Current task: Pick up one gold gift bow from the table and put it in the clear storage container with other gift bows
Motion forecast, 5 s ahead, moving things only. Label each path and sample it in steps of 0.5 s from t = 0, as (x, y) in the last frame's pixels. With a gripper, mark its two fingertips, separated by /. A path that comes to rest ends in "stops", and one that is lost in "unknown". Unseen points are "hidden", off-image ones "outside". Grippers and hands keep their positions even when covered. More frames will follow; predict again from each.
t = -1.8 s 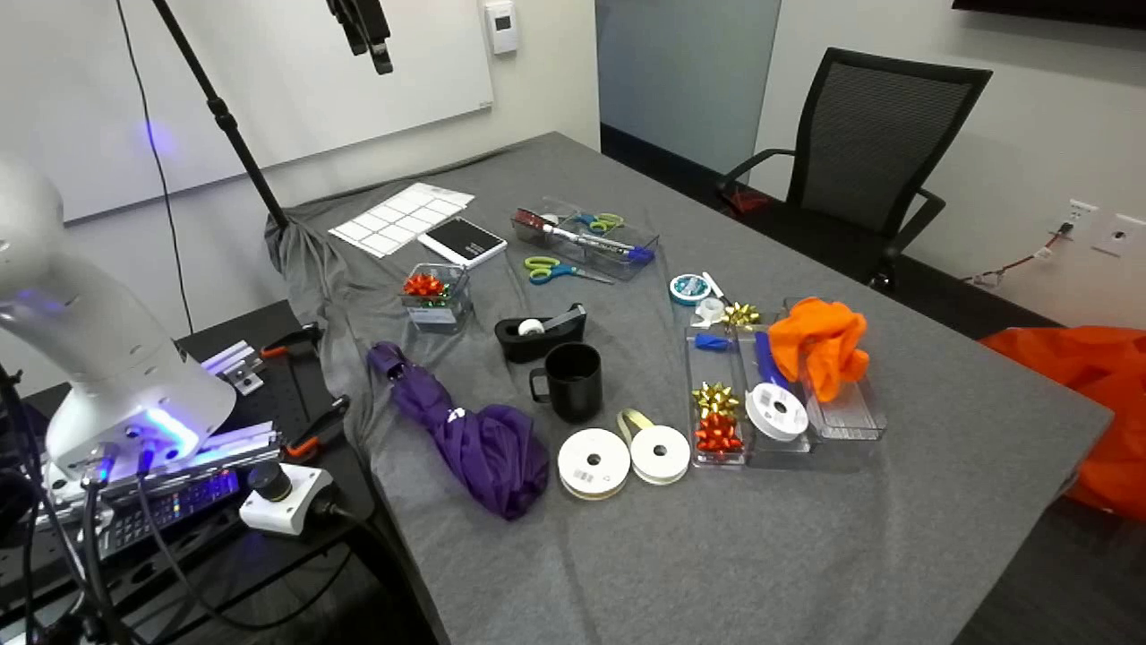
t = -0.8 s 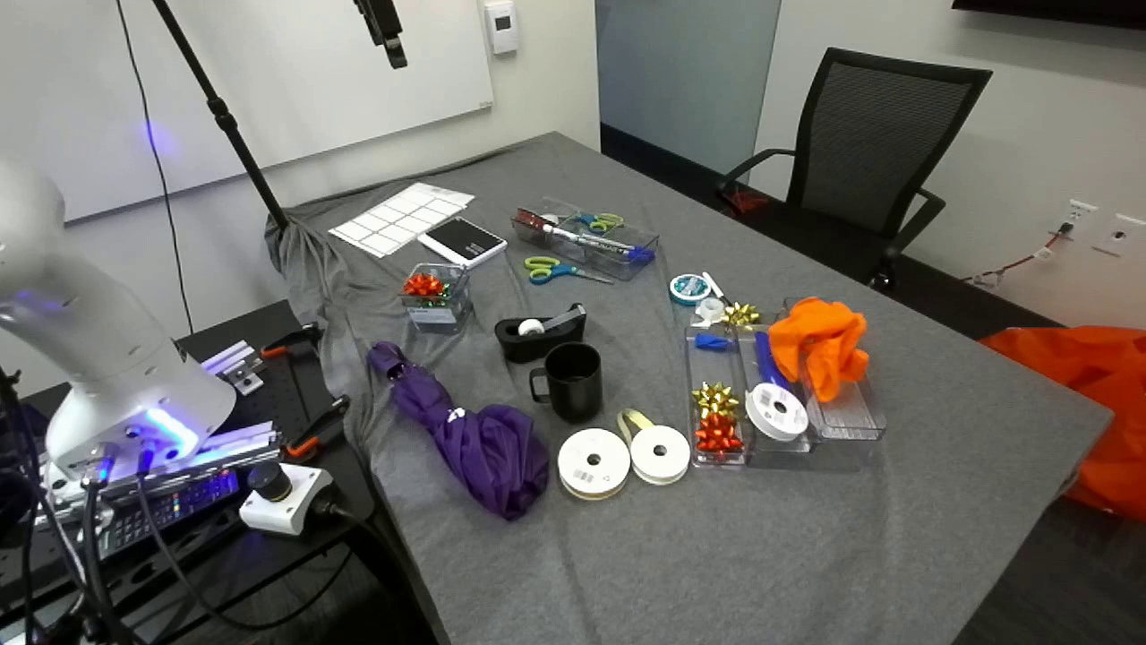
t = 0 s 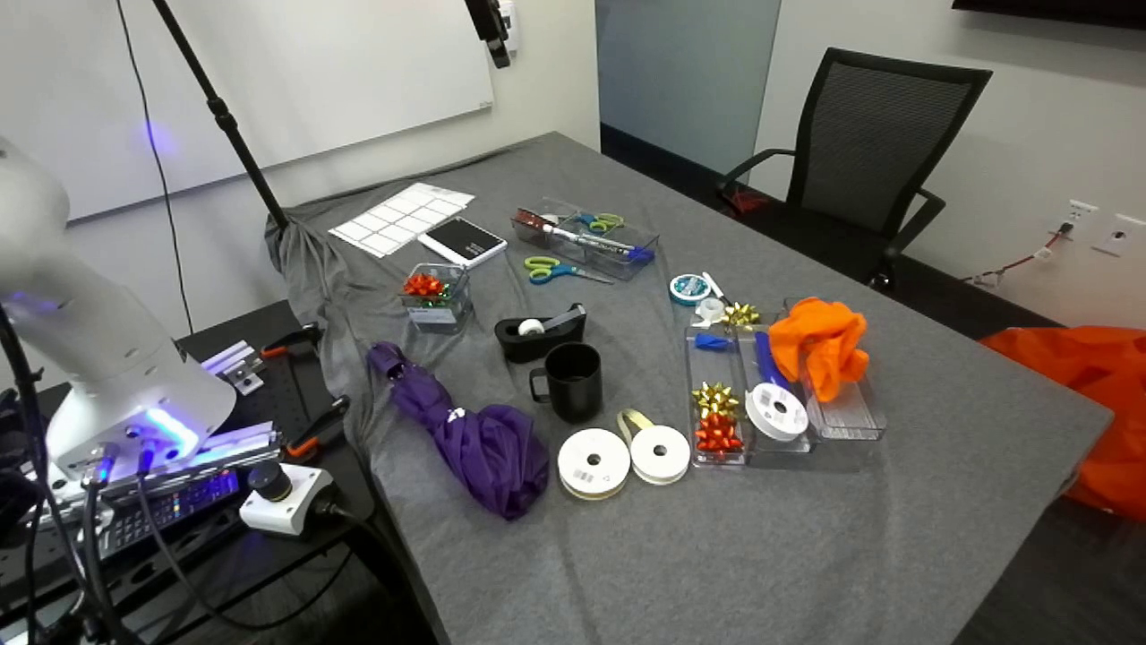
gripper: (506, 61)/(504, 38) (506, 58)/(503, 35) (530, 88)/(531, 62) (572, 137)/(573, 109) (607, 144)/(596, 120) (612, 143)/(600, 118) (656, 204)/(643, 171) (666, 288)/(656, 249) (667, 315)/(657, 276) (671, 317)/(662, 279) (672, 340)/(666, 301)

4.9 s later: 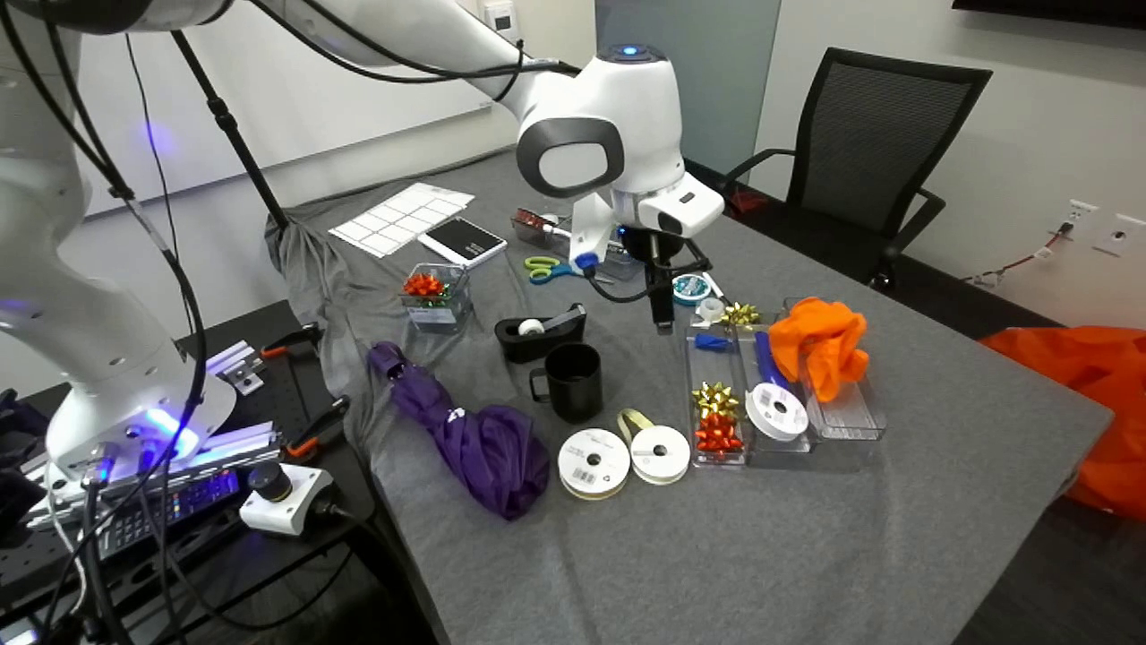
gold gift bow: (716, 401) (716, 401) (716, 401) (716, 401) (715, 398) (714, 389) (713, 372) (702, 323) (689, 316) (683, 318) (653, 311)
gripper: (667, 332)/(661, 294) (686, 358)/(681, 320) (704, 386)/(699, 346) (711, 409)/(710, 370) (713, 414)/(711, 381) (716, 405)/(716, 393) (717, 374)/(717, 373) (704, 324)/(704, 323) (693, 320)/(693, 319) (690, 321)/(689, 321) (657, 312)/(657, 312)

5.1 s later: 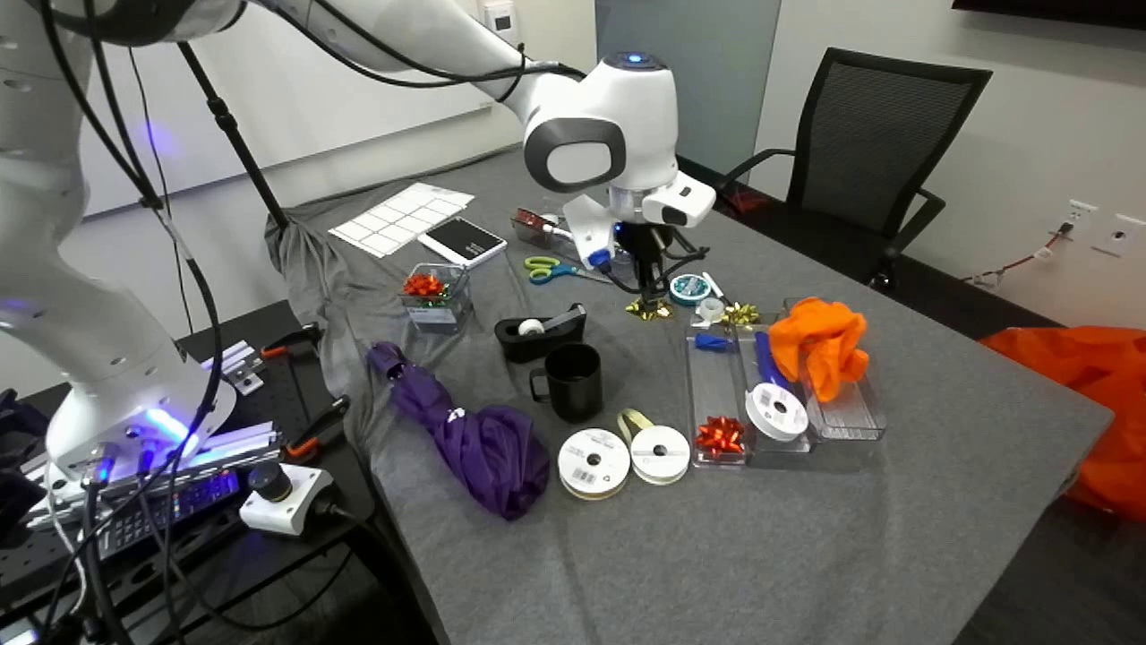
gold gift bow: (648, 310) (588, 301) (519, 301) (496, 290) (472, 280) (448, 270) (431, 269) (430, 274) (435, 274) (441, 282) (442, 282)
gripper: (651, 310)/(651, 309) (594, 301)/(594, 300) (523, 301)/(523, 300) (518, 299)/(518, 299) (486, 286)/(486, 286) (450, 269)/(450, 268) (433, 265)/(432, 264) (431, 280)/(431, 279) (443, 278)/(441, 272) (450, 285)/(439, 260) (473, 272)/(450, 239)

